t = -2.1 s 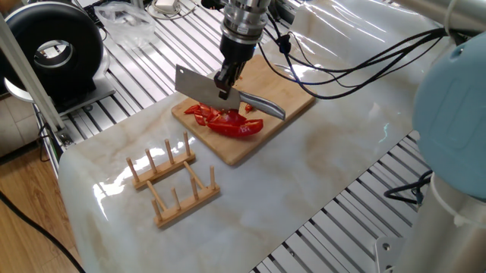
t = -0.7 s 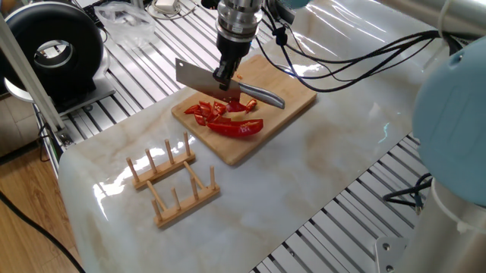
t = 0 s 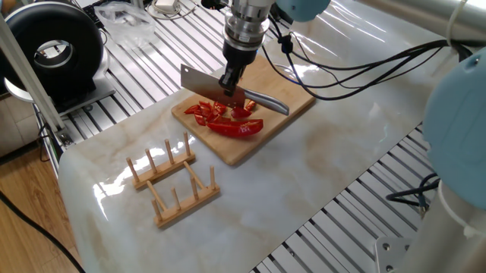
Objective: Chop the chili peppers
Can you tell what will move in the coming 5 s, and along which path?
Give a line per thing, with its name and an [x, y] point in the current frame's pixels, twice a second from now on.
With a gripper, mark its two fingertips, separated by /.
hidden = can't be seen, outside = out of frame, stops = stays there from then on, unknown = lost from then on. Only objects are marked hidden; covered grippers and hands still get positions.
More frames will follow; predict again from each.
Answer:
steel cleaver: [229, 91] [227, 95] [226, 97] [225, 95] [221, 78] [217, 64] [211, 59] [214, 64] [214, 71] stops
red chili chunk: [241, 112] [239, 118] [238, 121] [236, 118] [234, 99] [233, 82] [227, 76] [231, 80] [232, 86] [232, 90] [232, 92]
gripper: [228, 95]/[228, 95] [227, 99]/[227, 98] [225, 102]/[225, 101] [224, 101]/[224, 101] [221, 85]/[222, 85] [216, 68]/[216, 68] [211, 61]/[212, 60] [215, 66]/[216, 66] [216, 74]/[216, 74] stops

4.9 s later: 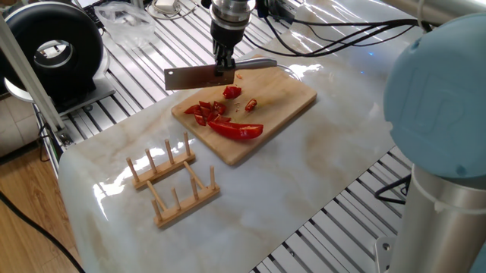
steel cleaver: [214, 74] [216, 70] [216, 65] [216, 64] [224, 60] [232, 55] [238, 52] [248, 59] [248, 61] [241, 58] [239, 61]
gripper: [218, 76]/[217, 76] [219, 75]/[218, 74] [219, 69]/[219, 68] [219, 67]/[219, 67] [221, 65]/[221, 64] [224, 58]/[224, 58] [238, 53]/[238, 53] [241, 56]/[241, 56] [242, 54]/[242, 54] [236, 49]/[237, 49] [232, 53]/[233, 53]

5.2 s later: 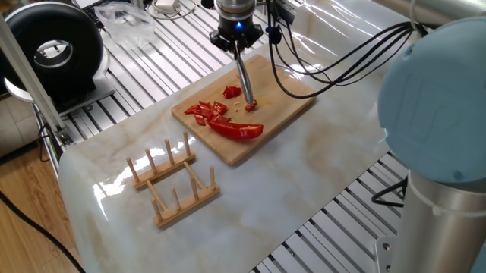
steel cleaver: [240, 64] [243, 65] [236, 65] [228, 64] [223, 64] [224, 68] [225, 70] [226, 71] [227, 73] [228, 74] [234, 73]
red chili chunk: [232, 92] [232, 92] [232, 92] [232, 92] [232, 92] [233, 92] [234, 93] [235, 94] [236, 94] [238, 95] [241, 96]
gripper: [236, 59]/[237, 59] [239, 60]/[239, 60] [233, 53]/[234, 53] [226, 54]/[226, 54] [220, 58]/[220, 58] [221, 64]/[221, 64] [222, 61]/[222, 61] [220, 63]/[221, 62] [222, 68]/[222, 68] [227, 71]/[227, 71] [230, 72]/[230, 71]

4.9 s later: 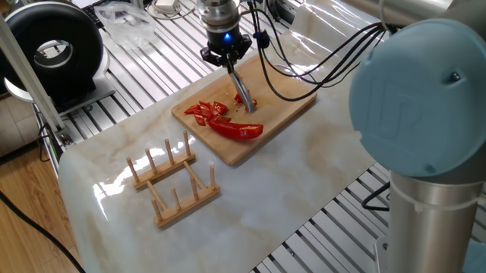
steel cleaver: [233, 74] [236, 70] [243, 67] [245, 68] [244, 73] [241, 75] [234, 74] [226, 71] [218, 68] stops
red chili chunk: [241, 96] [240, 96] [240, 96] [240, 96] [240, 96] [238, 96] [236, 98] [234, 98] stops
gripper: [230, 72]/[230, 71] [232, 67]/[233, 67] [240, 63]/[240, 63] [242, 63]/[243, 63] [242, 68]/[242, 68] [240, 71]/[240, 71] [232, 70]/[233, 70] [224, 68]/[224, 68] [215, 63]/[215, 63] [208, 67]/[209, 67] [212, 69]/[213, 69]

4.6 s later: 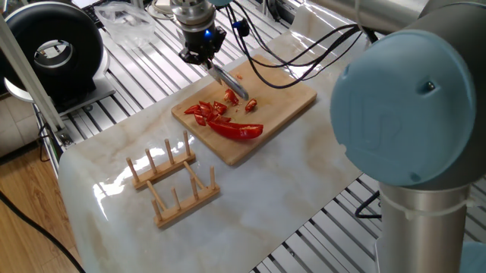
steel cleaver: [213, 66] [217, 69] [219, 72] [220, 73] [221, 72] [221, 71] [220, 71] [220, 72] [222, 73] stops
gripper: [209, 67]/[209, 67] [214, 71]/[214, 71] [216, 75]/[216, 75] [217, 76]/[218, 75] [218, 74]/[218, 74] [218, 72]/[218, 72] [217, 73]/[217, 73] [217, 74]/[218, 74] [218, 75]/[219, 75] stops

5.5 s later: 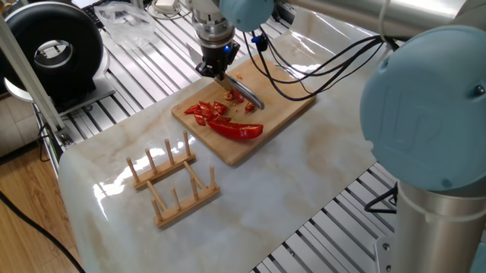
steel cleaver: [223, 77] [220, 79] [219, 73] [215, 68] [208, 72] [209, 77] [210, 83] [210, 83] [210, 78] [210, 73] [210, 71]
gripper: [219, 80]/[220, 79] [217, 82]/[217, 81] [218, 76]/[218, 76] [212, 71]/[212, 71] [206, 76]/[206, 76] [208, 83]/[208, 83] [211, 88]/[211, 87] [210, 87]/[210, 86] [208, 82]/[208, 81] [210, 76]/[210, 76] [216, 70]/[216, 69]

